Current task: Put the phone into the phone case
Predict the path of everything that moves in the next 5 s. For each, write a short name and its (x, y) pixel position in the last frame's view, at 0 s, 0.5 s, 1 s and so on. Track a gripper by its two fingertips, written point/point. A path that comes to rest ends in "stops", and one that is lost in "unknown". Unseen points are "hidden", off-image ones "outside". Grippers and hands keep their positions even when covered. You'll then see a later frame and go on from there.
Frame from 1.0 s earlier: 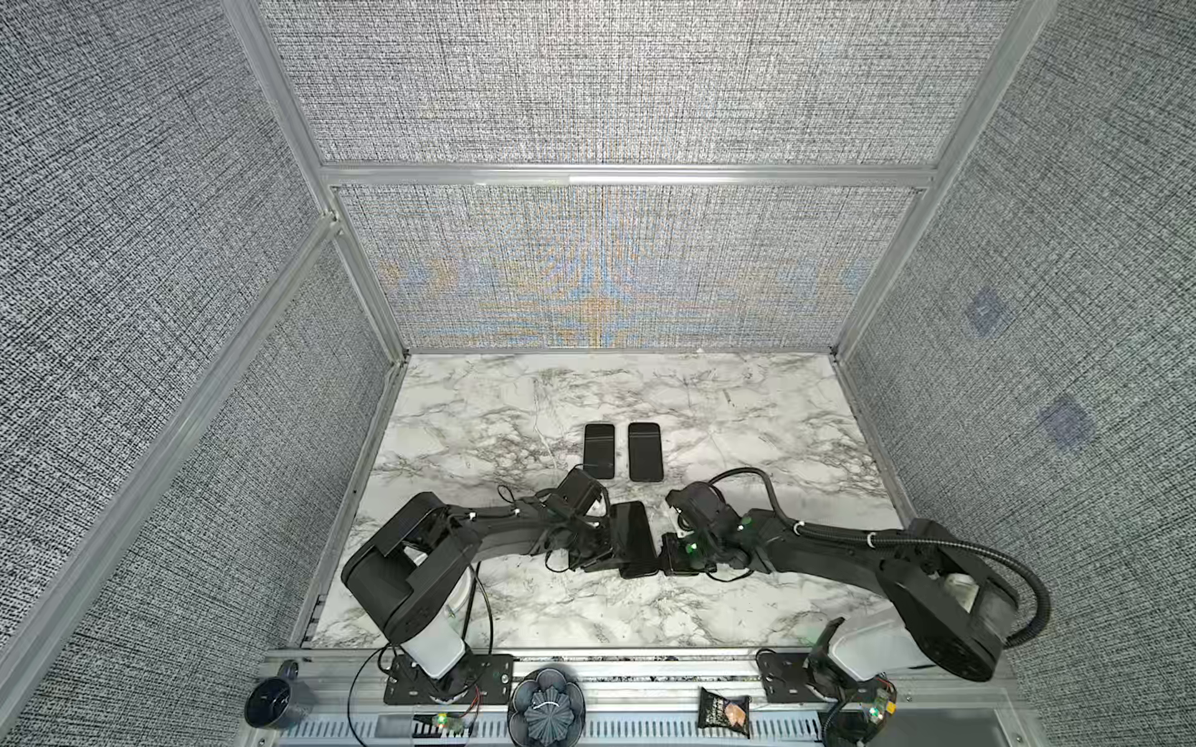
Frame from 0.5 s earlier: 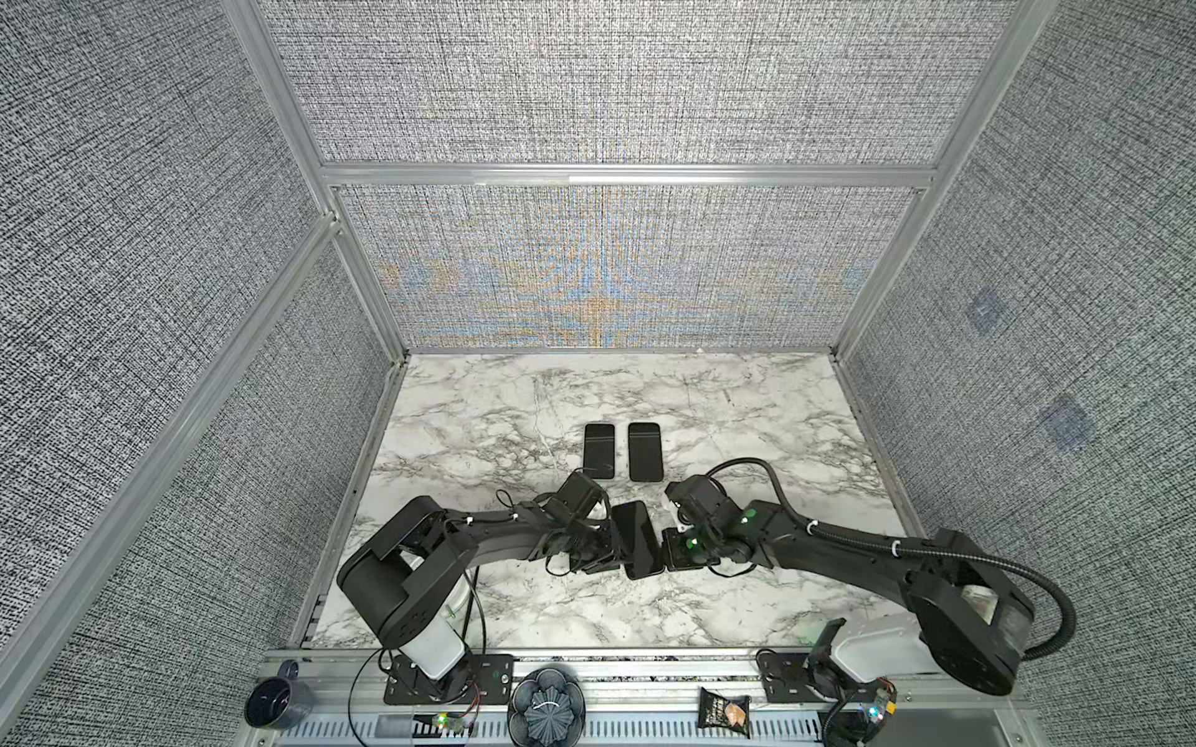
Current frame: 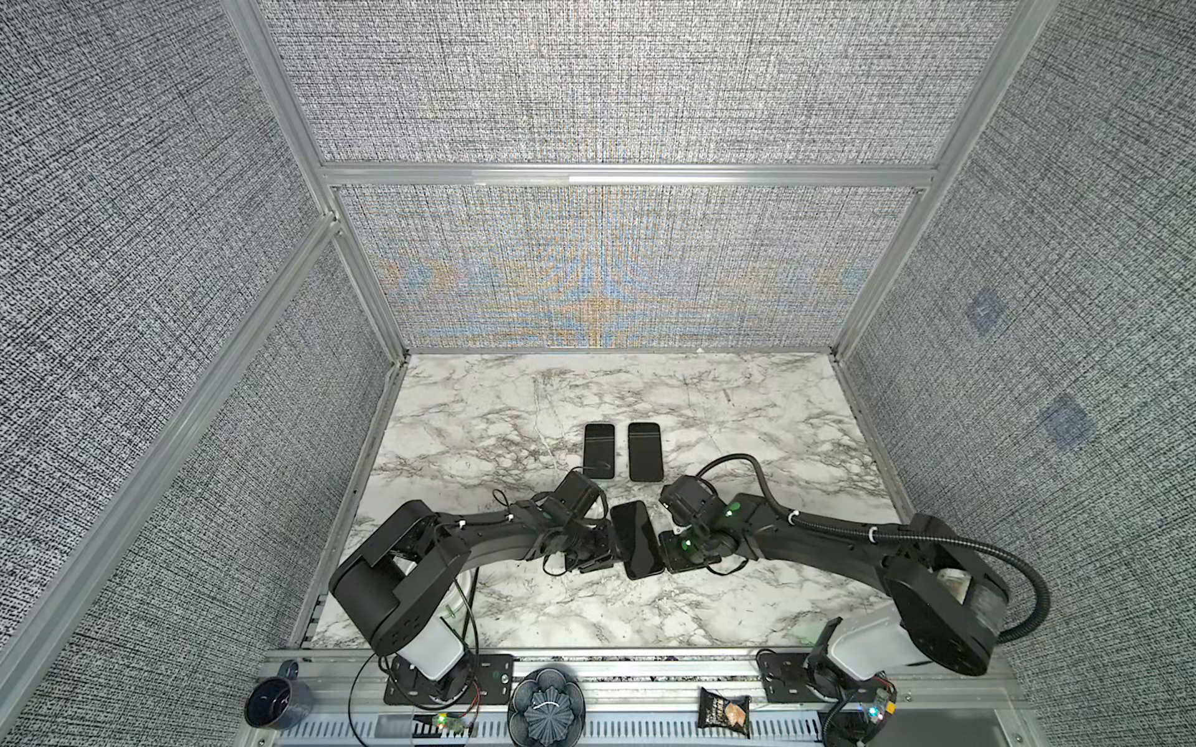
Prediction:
black phone in case: (637, 540) (637, 540) (637, 540) (637, 540) (643, 541) (664, 508) (693, 452) stops
robot's left gripper: (612, 563)/(626, 557) (611, 563)/(626, 557) (566, 549)/(593, 537) (548, 556)/(584, 541) (546, 559)/(583, 544) (558, 518)/(595, 506) (573, 468)/(608, 457) (574, 468)/(608, 457) (569, 469)/(604, 458) (520, 458)/(561, 451) (440, 478)/(480, 477)
robot's right gripper: (662, 562)/(670, 561) (668, 566)/(675, 564) (635, 549)/(663, 542) (618, 546)/(658, 533) (621, 547)/(655, 537) (653, 498)/(688, 494) (680, 450)/(713, 449) (679, 448)/(710, 447) (678, 449)/(713, 448) (706, 444)/(747, 438) (744, 471)/(783, 463)

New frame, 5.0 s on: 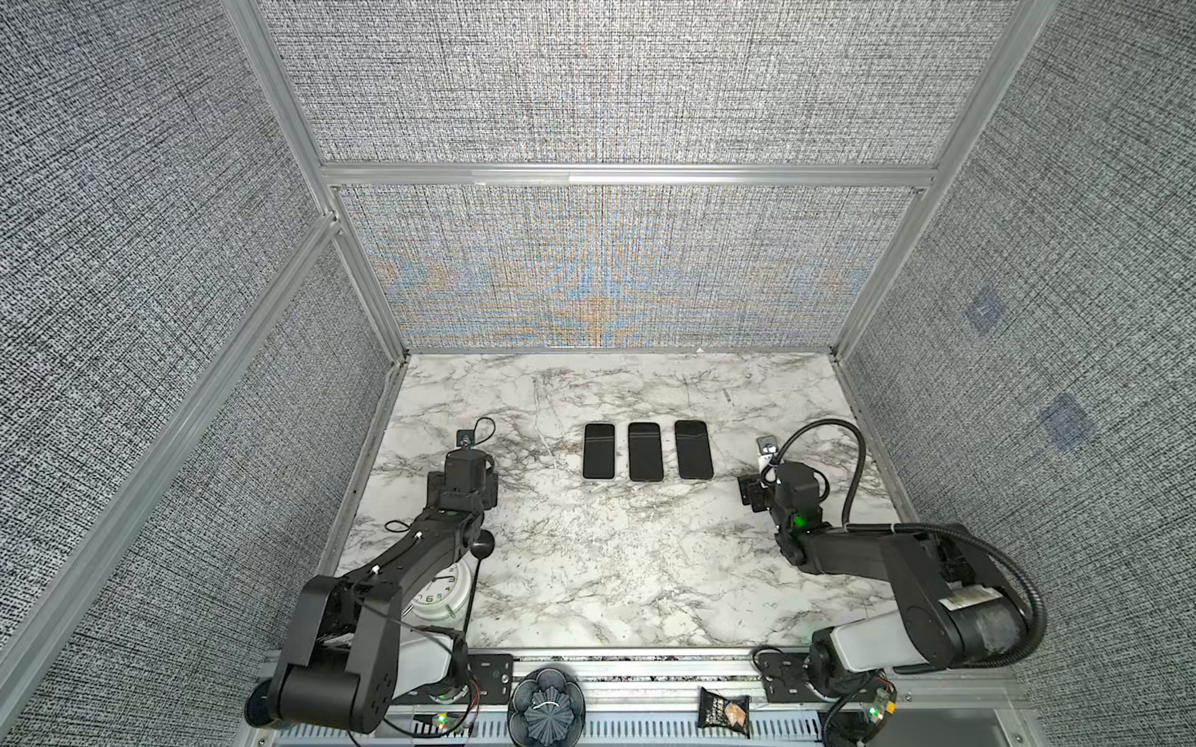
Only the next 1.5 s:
robot's left gripper: (440, 478)/(480, 477) (445, 461)/(482, 458) (439, 449)/(484, 446) (439, 449)/(484, 446)

